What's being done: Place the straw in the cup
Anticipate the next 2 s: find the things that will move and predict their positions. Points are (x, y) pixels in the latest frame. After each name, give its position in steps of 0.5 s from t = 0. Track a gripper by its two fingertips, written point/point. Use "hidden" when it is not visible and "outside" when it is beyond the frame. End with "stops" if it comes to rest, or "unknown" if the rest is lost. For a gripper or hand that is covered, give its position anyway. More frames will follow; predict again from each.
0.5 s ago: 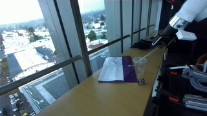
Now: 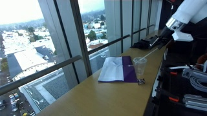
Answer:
white straw: (146, 56) (145, 56) (141, 61) stops
gripper: (158, 49)/(150, 49) (154, 47)/(145, 47) (149, 46)/(140, 45) (146, 48)/(137, 47) (146, 49)/(137, 49)

